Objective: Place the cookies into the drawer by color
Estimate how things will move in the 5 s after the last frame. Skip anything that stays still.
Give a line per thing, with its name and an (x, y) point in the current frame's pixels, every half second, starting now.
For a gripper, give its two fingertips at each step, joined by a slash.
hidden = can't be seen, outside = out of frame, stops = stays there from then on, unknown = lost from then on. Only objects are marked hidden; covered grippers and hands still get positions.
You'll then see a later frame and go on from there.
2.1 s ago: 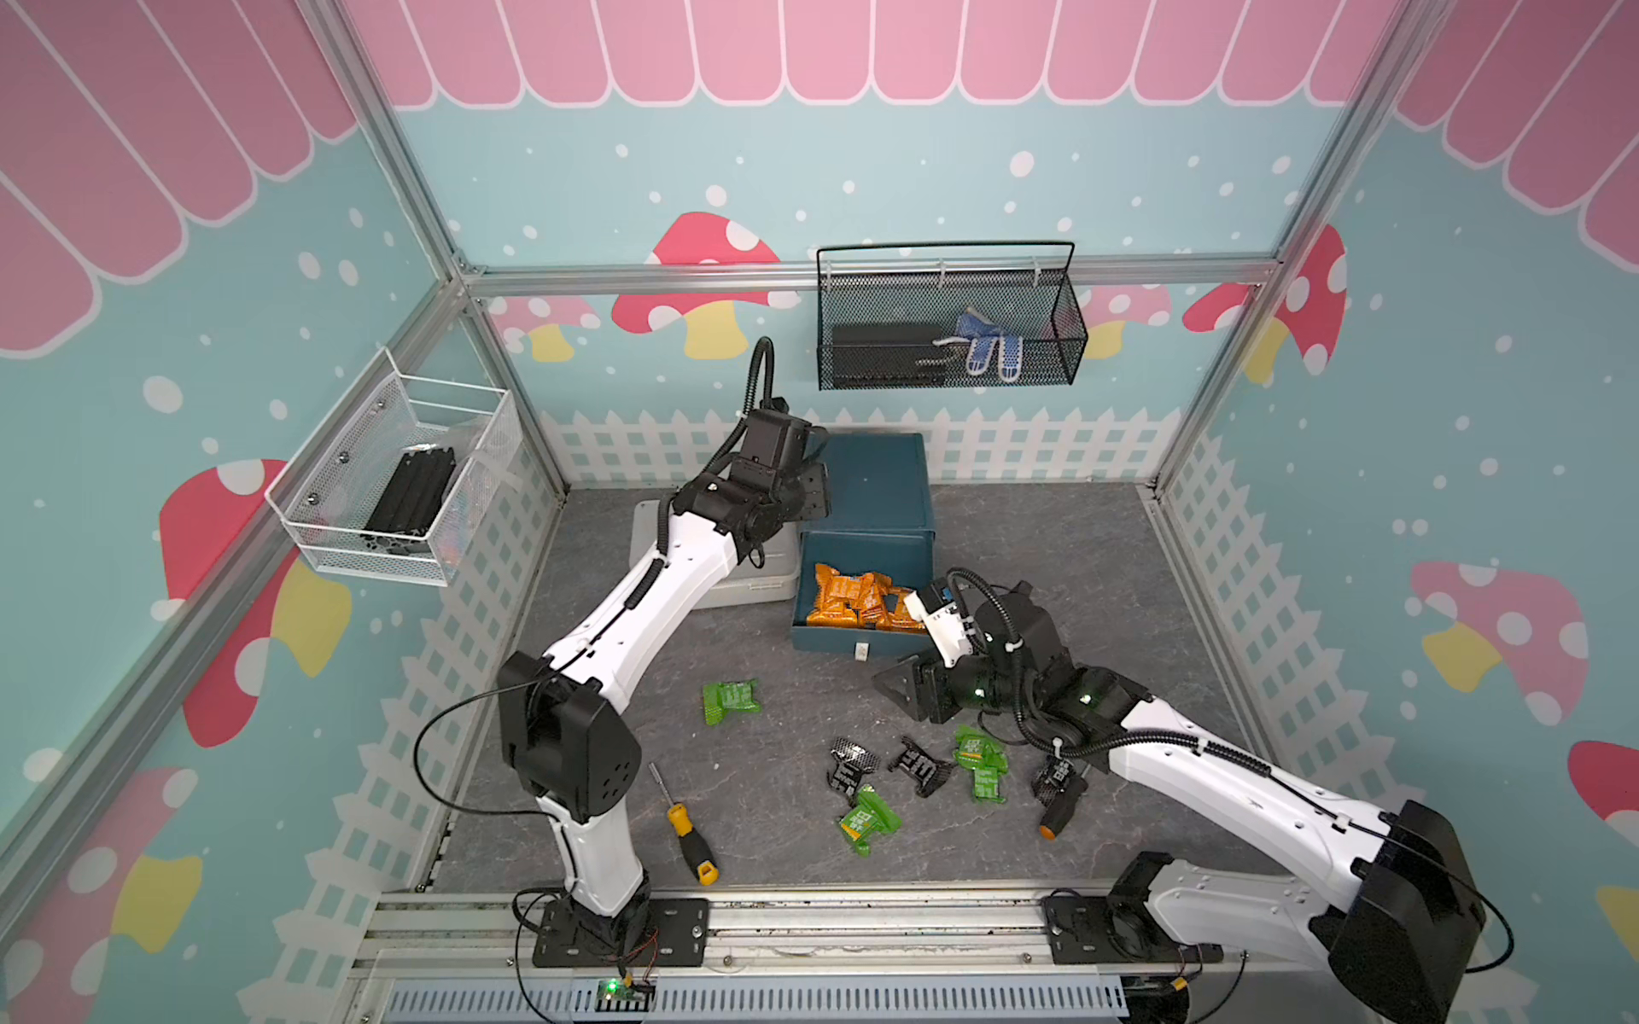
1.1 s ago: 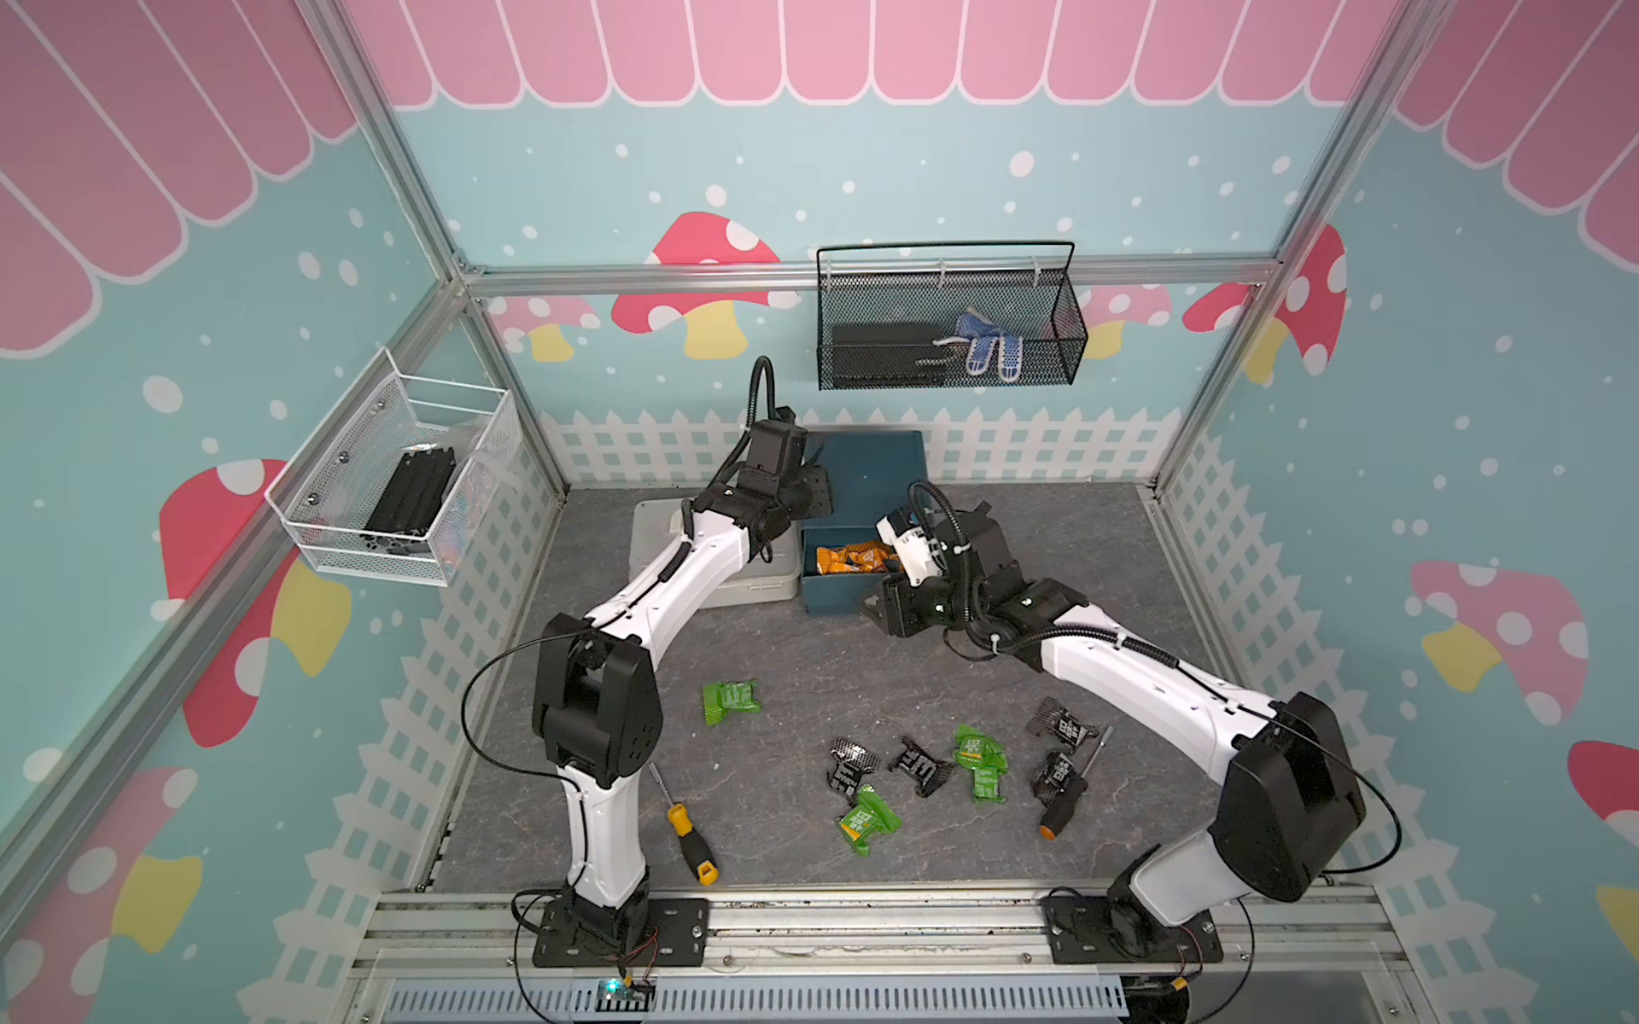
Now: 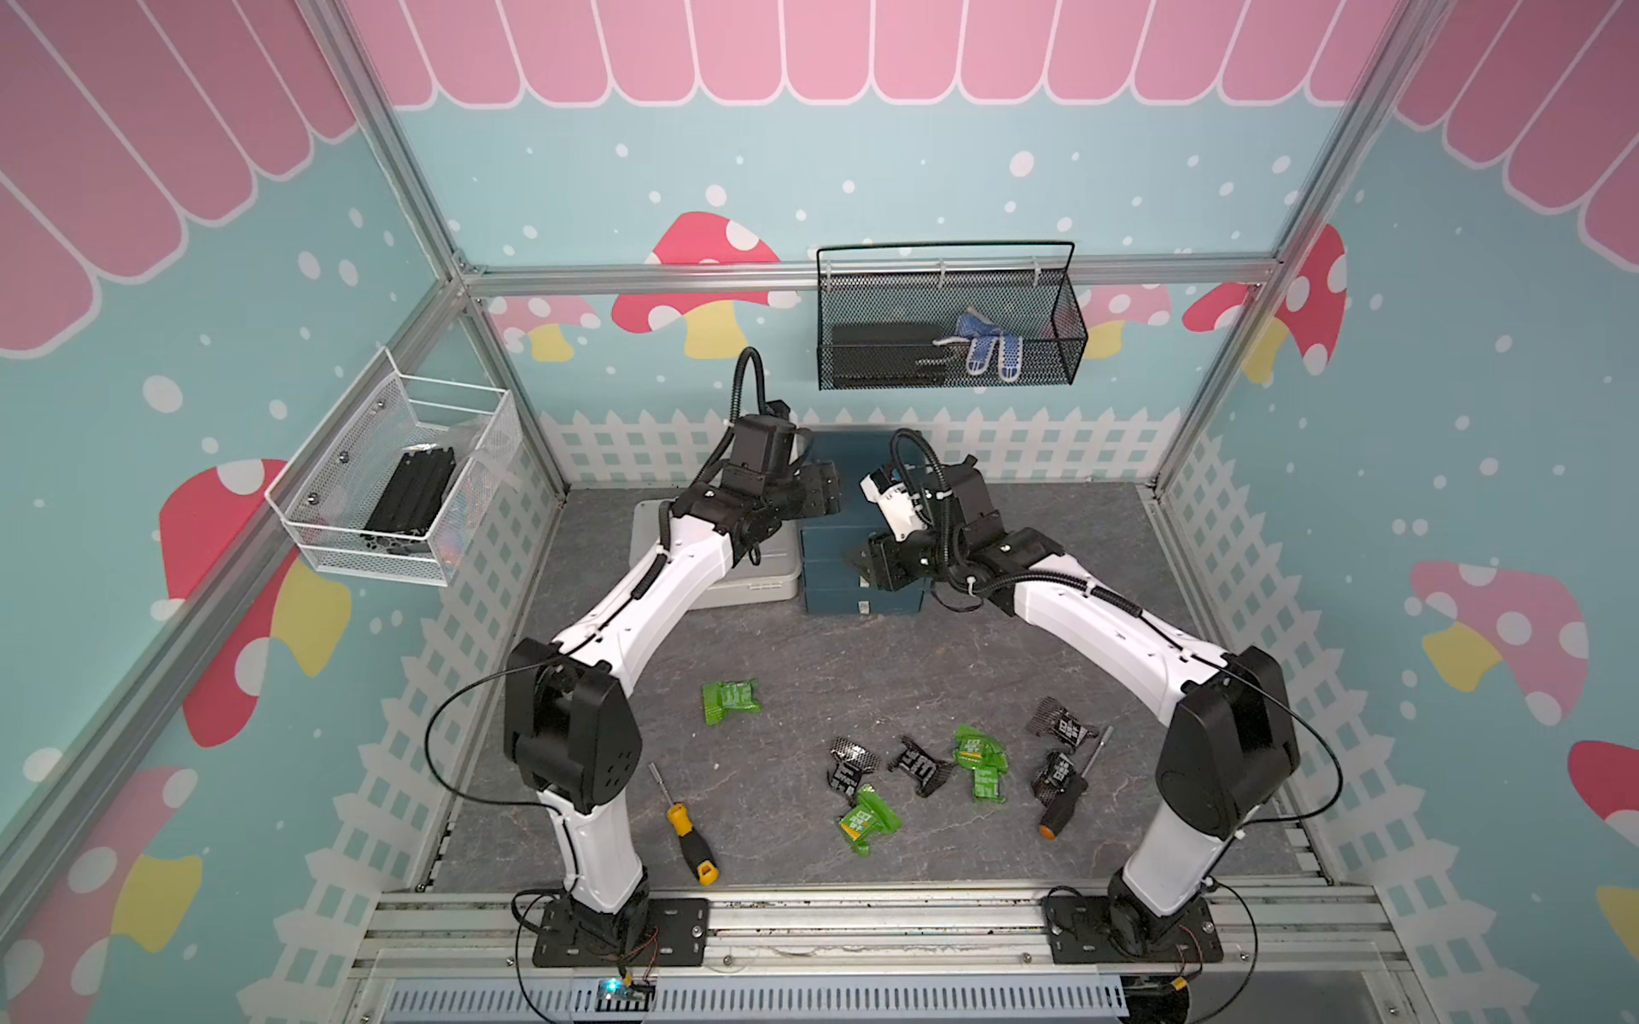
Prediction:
teal drawer with pull tab: (866, 543) (866, 543) (863, 543) (863, 543) (863, 543) (863, 541) (863, 559) (863, 589) (864, 612) stops
left gripper: (835, 474)/(835, 507) (814, 553)/(830, 584) (830, 607)/(845, 630) (848, 594)/(860, 612) (853, 585)/(862, 599) (857, 579)/(863, 588) (857, 605)/(862, 613) (854, 649)/(860, 658) (852, 677)/(859, 691) stops
right gripper: (855, 556)/(866, 576) (909, 499)/(917, 527) (904, 481)/(909, 507) (907, 484)/(909, 509) (907, 484)/(909, 509) (907, 484)/(909, 509) (907, 484)/(909, 510) (907, 486)/(909, 511) (907, 486)/(909, 512) (907, 490)/(911, 516) (911, 504)/(918, 532)

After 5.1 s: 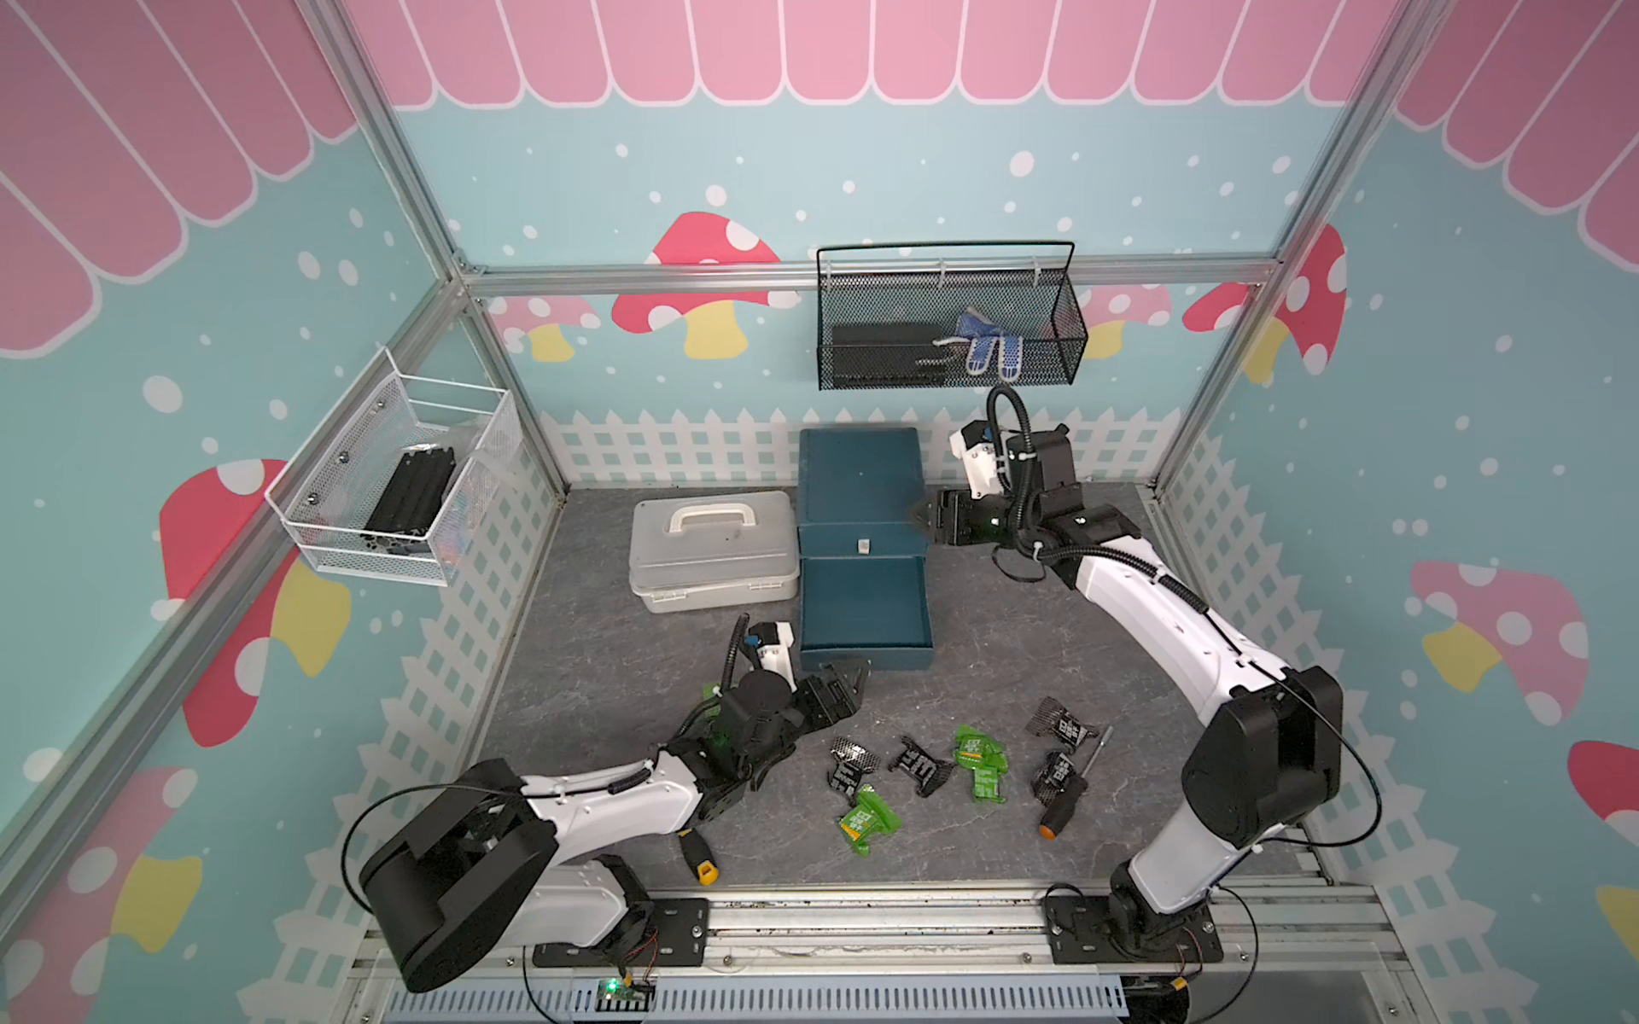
black cookie packet: (848, 765) (848, 765) (848, 765) hidden hidden hidden (858, 736) (858, 649) (857, 613) (851, 621) (841, 621)
left gripper: (848, 673)/(858, 704) (855, 713)/(856, 747) (866, 749)/(856, 785) (883, 763)/(858, 802) (869, 764)/(848, 795) (862, 767)/(852, 785) (868, 735)/(857, 753) (866, 647)/(855, 661) (867, 614)/(854, 624) (864, 623)/(849, 631) (866, 630)/(835, 631)
right gripper: (912, 507)/(919, 535) (933, 611)/(945, 642) (951, 698)/(967, 732) (956, 716)/(971, 750) (958, 714)/(973, 750) (957, 714)/(973, 750) (951, 702)/(970, 739) (936, 665)/(956, 703) (941, 663)/(959, 701) (944, 676)/(964, 714) (935, 711)/(956, 744)

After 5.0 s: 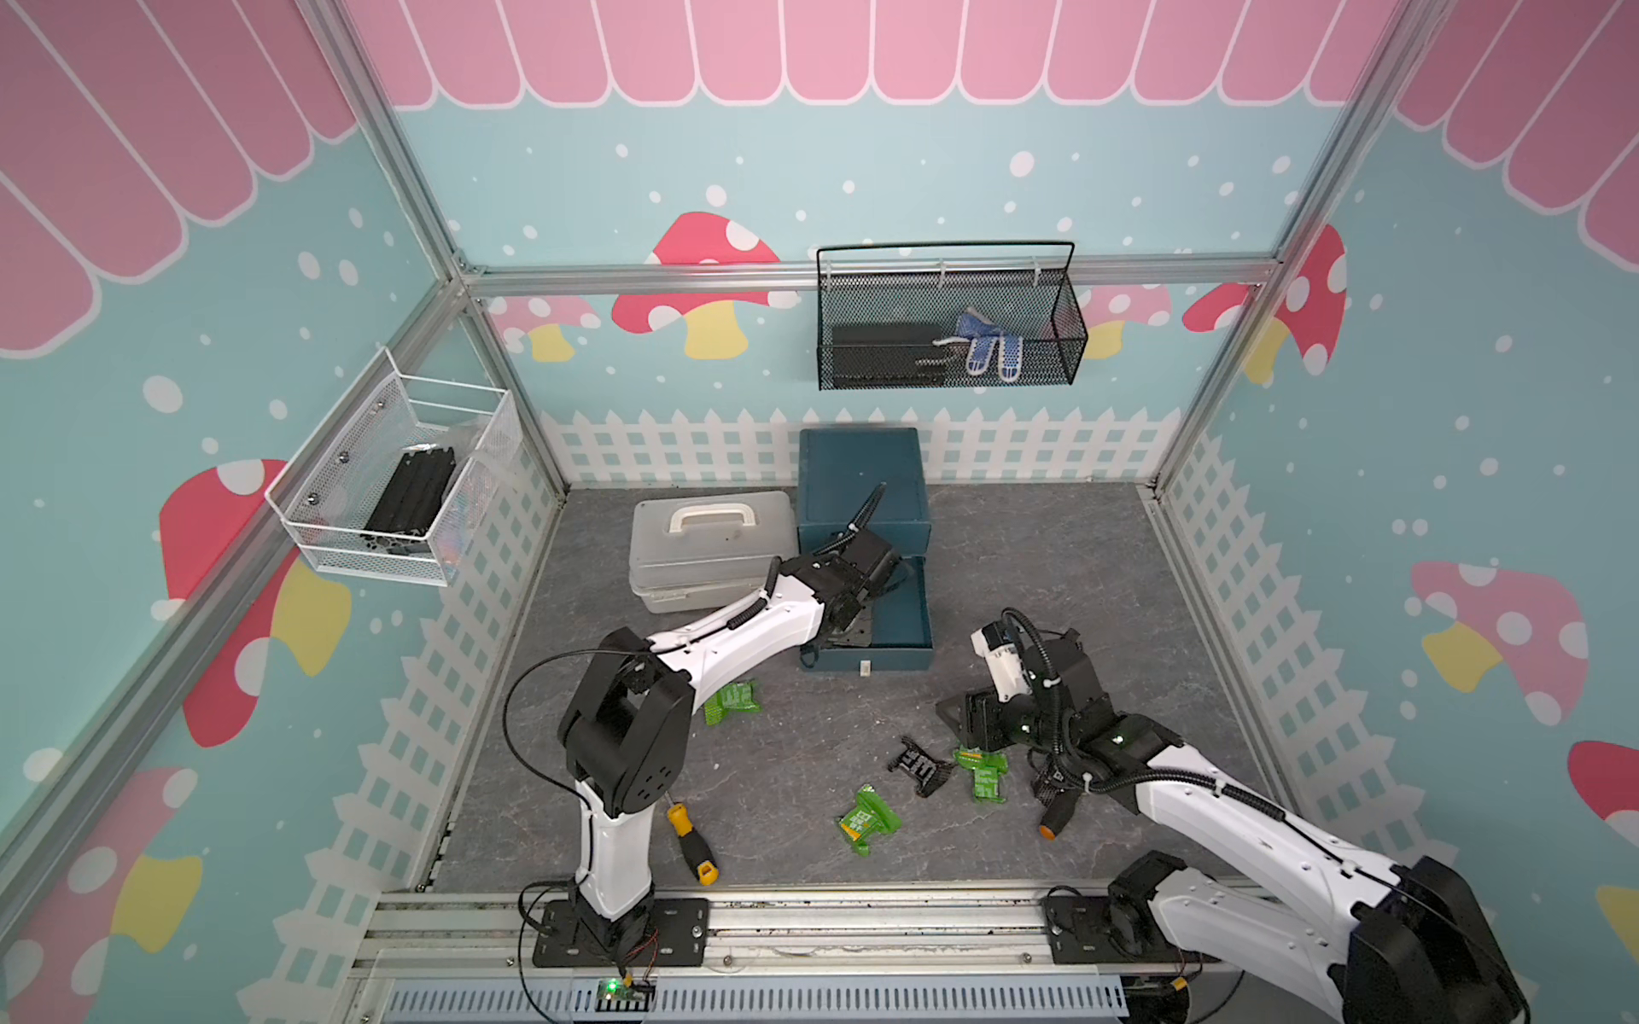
black cookie packet: (919, 765) (919, 765) (919, 765) (919, 765) (915, 750) (882, 673) (856, 620) stops
left gripper: (866, 632)/(835, 632) (844, 636)/(823, 654) (818, 657)/(808, 690) (808, 683)/(798, 717) (803, 697)/(795, 733) (813, 703)/(804, 740) (818, 705)/(808, 744) (813, 701)/(806, 742) (815, 701)/(807, 742) (836, 706)/(826, 746) (871, 720)/(854, 760)
right gripper: (937, 707)/(958, 740) (912, 743)/(937, 774) (895, 766)/(923, 797) (905, 770)/(927, 797) (905, 755)/(920, 775) (874, 675)/(886, 692) (848, 621)/(860, 636) (838, 618)/(855, 633) (836, 617)/(859, 636) (888, 631)/(908, 657) (974, 670)/(994, 700)

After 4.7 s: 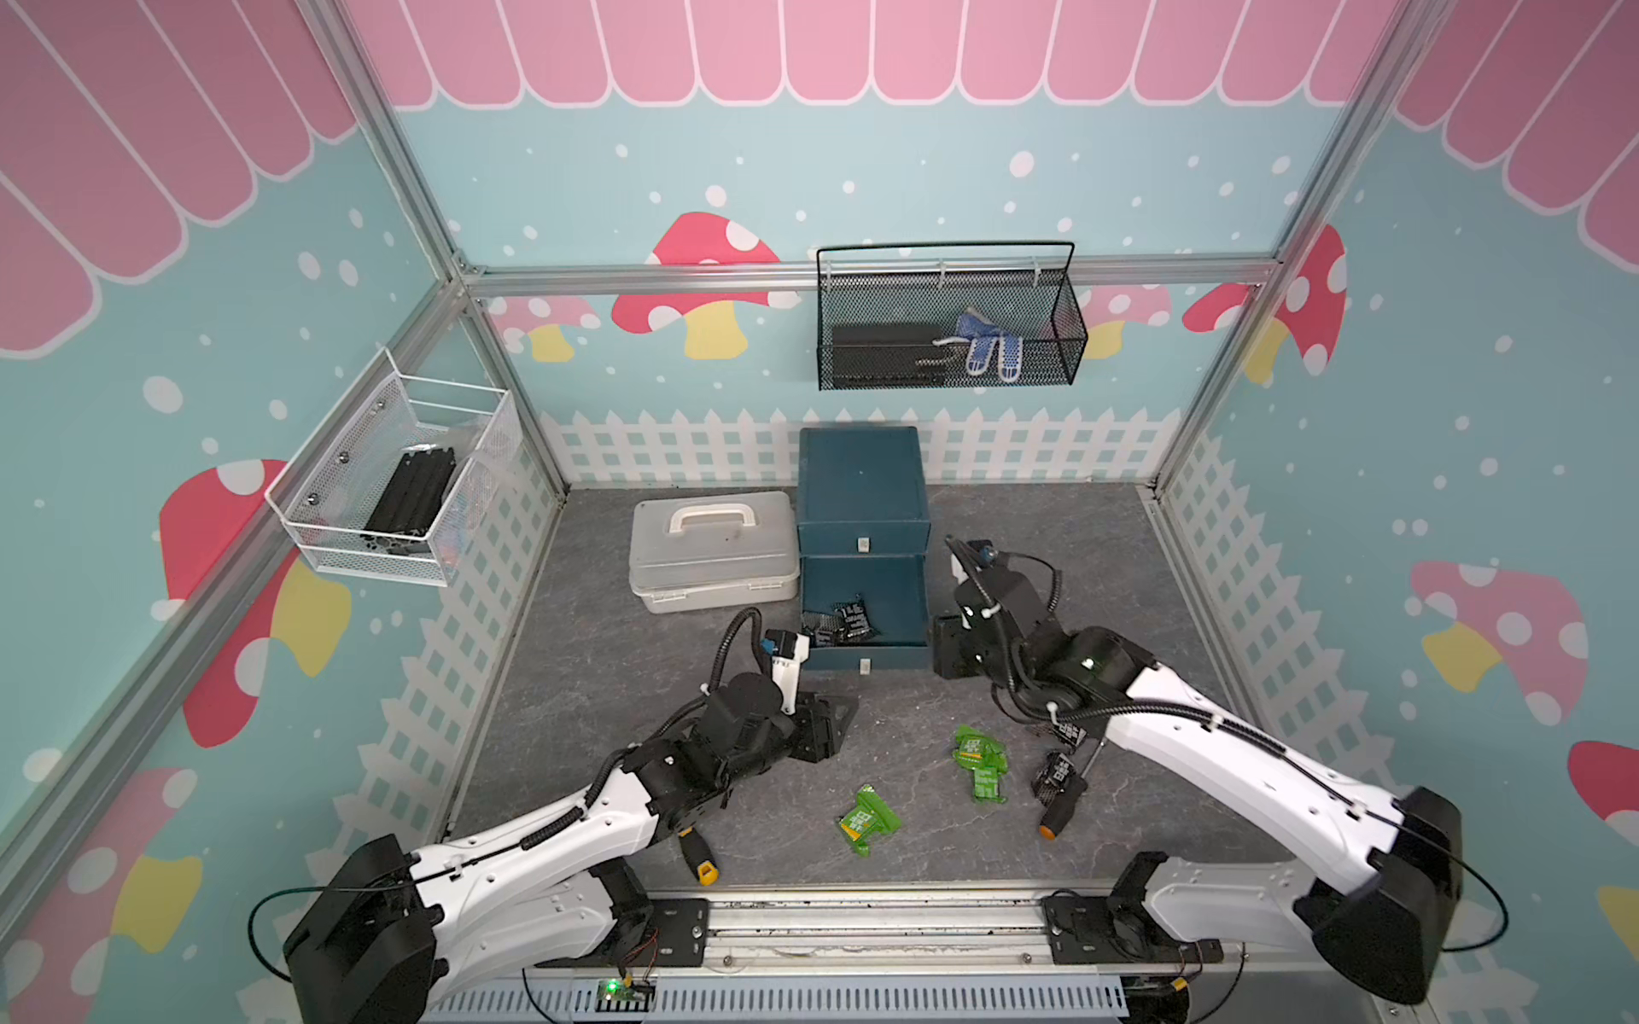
black cookie packet: (1063, 727) (1063, 727) (1063, 727) (1058, 727) (1032, 709) (1032, 695) (997, 661) (950, 620) (887, 609) (869, 612) (874, 612)
left gripper: (853, 709)/(840, 750) (888, 729)/(866, 768) (904, 737)/(878, 776) (899, 737)/(876, 776) (899, 737)/(876, 776) (903, 733)/(878, 774) (883, 716)/(861, 758) (855, 694)/(838, 738) (841, 692)/(826, 735) stops
right gripper: (932, 643)/(950, 673) (1011, 694)/(1032, 723) (1042, 722)/(1070, 742) (1035, 727)/(1055, 740) (1007, 704)/(1022, 717) (1015, 696)/(1028, 709) (984, 663)/(996, 676) (939, 621)/(950, 636) (878, 612)/(890, 624) (852, 615)/(870, 627) (861, 611)/(883, 630)

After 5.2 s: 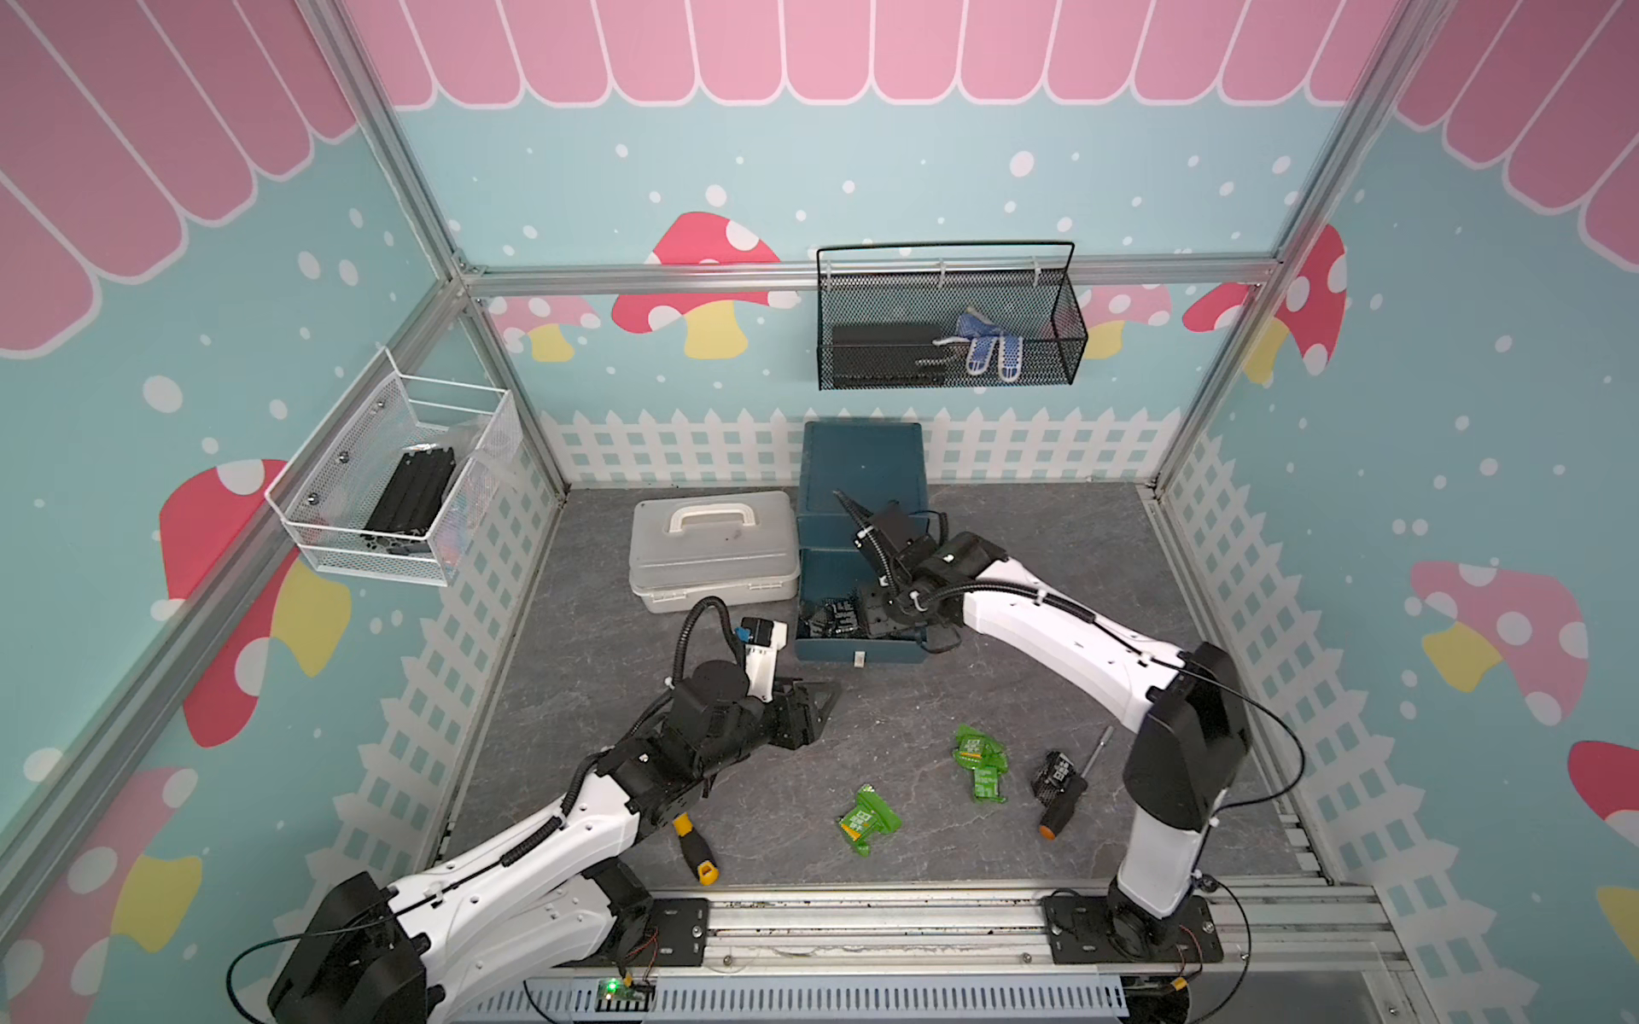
black cookie packet: (1053, 773) (1053, 773) (1053, 773) (1045, 774) (1037, 776) (1035, 776) (1035, 776) (1035, 764) (1036, 734) (1027, 681) (942, 617)
black and orange screwdriver: (1070, 788) (1070, 788) (1070, 788) (1090, 797) (1109, 806) stops
left gripper: (835, 694)/(819, 737) (873, 722)/(850, 763) (901, 740)/(876, 778) (894, 733)/(869, 774) (886, 727)/(863, 771) (885, 729)/(862, 772) (884, 732)/(860, 773) (884, 727)/(861, 769) (884, 715)/(862, 758) (886, 678)/(863, 722) (855, 630)/(843, 673)
right gripper: (868, 609)/(891, 632) (973, 707)/(1001, 730) (1017, 768)/(1047, 786) (1015, 769)/(1045, 787) (1014, 771)/(1042, 788) (1016, 766)/(1041, 787) (1019, 765)/(1039, 784) (1021, 757)/(1036, 770) (1025, 728)/(1038, 743) (1017, 678)/(1029, 694) (932, 617)/(945, 632)

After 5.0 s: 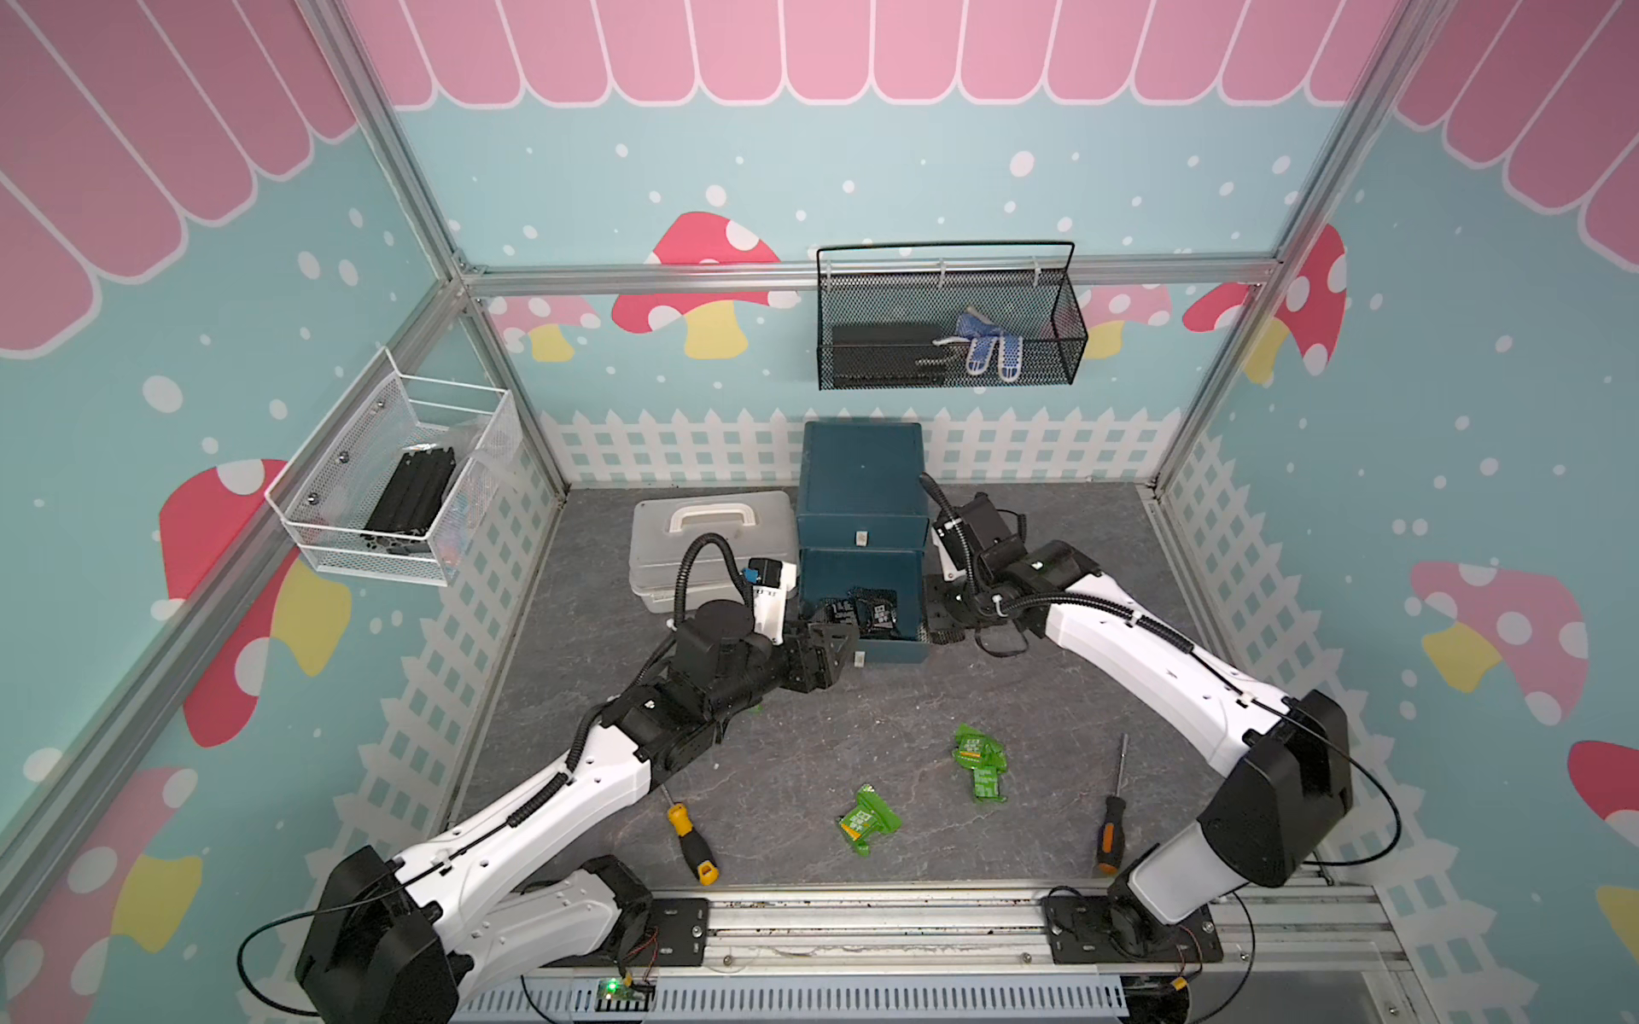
teal drawer with pull tab: (860, 604) (860, 604) (864, 599) (866, 599) (866, 599) (866, 599) (866, 599) (866, 599) (866, 599) (863, 598) (860, 567)
black cookie packet: hidden (817, 617) (819, 612) (819, 612) (819, 612) hidden hidden (819, 612) (819, 612) (818, 610) (817, 579)
black cookie packet: (843, 614) (843, 614) (846, 612) (848, 612) (848, 612) (848, 612) (848, 612) (848, 612) (848, 612) (845, 610) (843, 579)
black cookie packet: (942, 617) (894, 614) (887, 612) (892, 612) (894, 612) (894, 612) (896, 612) (896, 612) (896, 612) hidden hidden
left gripper: (855, 630)/(843, 673) (845, 630)/(832, 671) (848, 630)/(835, 671) (848, 629)/(835, 670) (848, 627)/(835, 668) (845, 617)/(832, 658) (843, 604)/(830, 645) (809, 492)/(804, 527) (813, 462)/(813, 494) stops
right gripper: (932, 617)/(945, 632) (884, 612)/(896, 627) (873, 609)/(891, 622) (871, 607)/(899, 620) (871, 607)/(901, 620) (868, 604)/(899, 620) (871, 596)/(899, 614) (889, 607)/(907, 637) (863, 671)/(885, 694) (851, 681)/(873, 701) (849, 638)/(868, 659)

